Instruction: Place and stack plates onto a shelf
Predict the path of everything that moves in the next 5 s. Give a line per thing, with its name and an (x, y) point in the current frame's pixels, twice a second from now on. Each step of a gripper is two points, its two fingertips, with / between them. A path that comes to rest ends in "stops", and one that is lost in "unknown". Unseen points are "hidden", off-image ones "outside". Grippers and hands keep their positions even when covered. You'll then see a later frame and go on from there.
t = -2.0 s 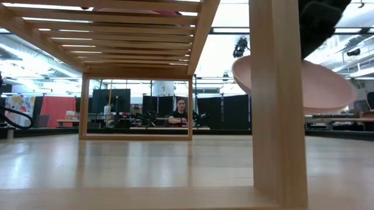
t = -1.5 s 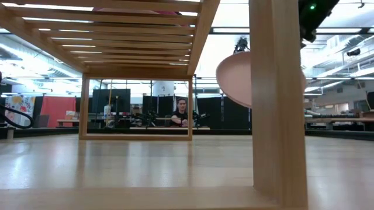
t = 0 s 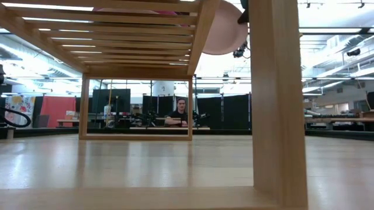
pink plate: (217, 27) (216, 23) (214, 23) (214, 22) (214, 20) (214, 11) (214, 1) hidden hidden hidden hidden
right gripper: (238, 22)/(243, 16) (236, 19)/(241, 13) (234, 17)/(239, 11) (232, 13)/(237, 8) (231, 6)/(236, 2) outside outside outside outside outside outside

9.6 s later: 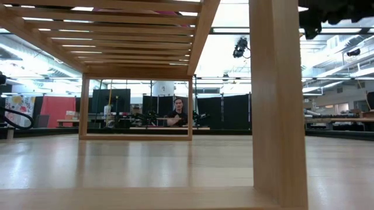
right gripper: (275, 3)/(272, 17) (287, 18)/(279, 31) (300, 32)/(286, 44) (302, 36)/(288, 47) (302, 38)/(288, 48) stops
left gripper: (73, 10)/(65, 22) (80, 20)/(72, 31) (86, 30)/(78, 40) (84, 32)/(80, 43) (79, 34)/(81, 44) (74, 35)/(82, 45) (74, 35)/(82, 46) (76, 35)/(83, 46) (79, 34)/(86, 46) (73, 37)/(85, 48) (74, 41)/(89, 52)

